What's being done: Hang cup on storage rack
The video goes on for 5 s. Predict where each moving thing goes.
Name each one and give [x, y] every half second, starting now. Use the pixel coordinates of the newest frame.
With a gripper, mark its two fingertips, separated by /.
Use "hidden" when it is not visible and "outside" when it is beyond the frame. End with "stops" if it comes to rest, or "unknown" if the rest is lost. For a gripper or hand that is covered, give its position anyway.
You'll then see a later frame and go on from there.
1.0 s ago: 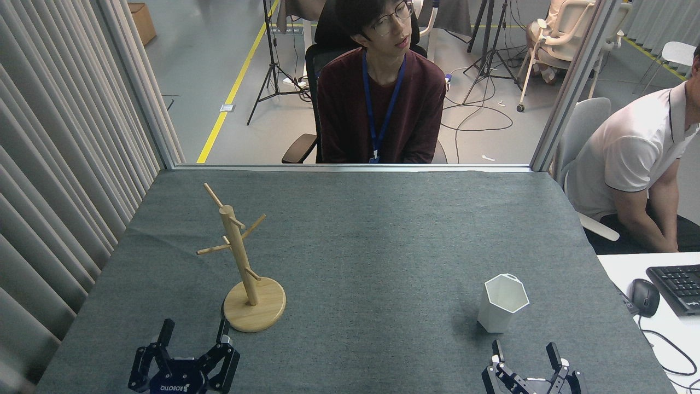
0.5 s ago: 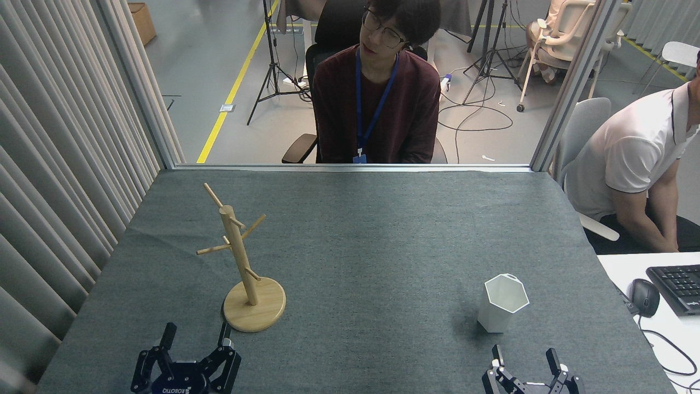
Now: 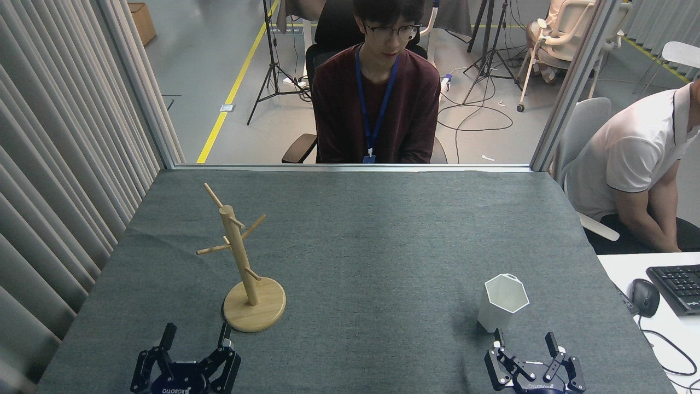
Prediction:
white hexagonal cup: [502, 303] [502, 303] [502, 303] [502, 303] [490, 297] [428, 287] [359, 300] [326, 323] [312, 342] stops
robot's left gripper: [175, 323]/[225, 322] [175, 322]/[225, 321] [174, 322]/[224, 321] [173, 320]/[224, 319] [185, 320]/[236, 323] [272, 330]/[318, 353] [298, 335]/[343, 363] [298, 335]/[343, 362] [297, 333]/[343, 360] [310, 331]/[334, 345] [312, 331]/[335, 345]
robot's right gripper: [545, 332]/[498, 330] [537, 311]/[493, 311] [524, 299]/[480, 301] [519, 294]/[484, 295] [514, 284]/[486, 286] [430, 273]/[400, 281] [369, 288]/[337, 302] [330, 311]/[296, 328] [317, 332]/[283, 351] [317, 335]/[283, 355] [330, 335]/[277, 364]

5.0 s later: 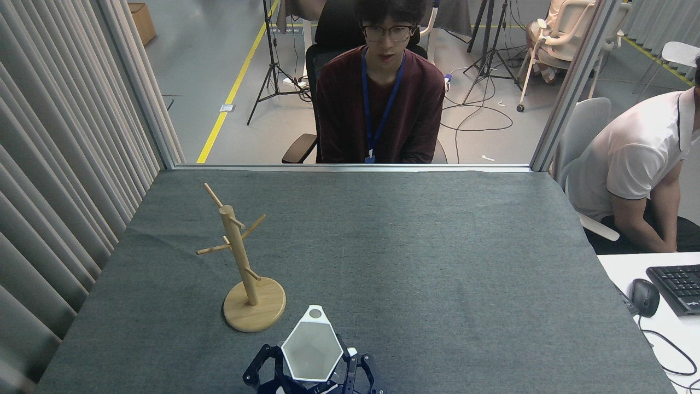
white hexagonal cup: [313, 347] [311, 346] [304, 342] [270, 329] [206, 299] [191, 281] [202, 276] [211, 274] [217, 274] [221, 274] [223, 275]
robot's left gripper: [312, 331]/[335, 345] [311, 331]/[334, 344] [303, 324]/[326, 337] [267, 313]/[290, 321] [191, 287]/[217, 287] [173, 271]/[198, 271] [185, 262]/[208, 265] [179, 268]/[226, 275] [181, 288]/[228, 295] [154, 328]/[207, 326] [167, 341]/[219, 343]
robot's right gripper: [330, 335]/[277, 365] [375, 296]/[318, 316] [517, 315]/[467, 312] [527, 341]/[478, 337] [528, 338]/[479, 334] stops

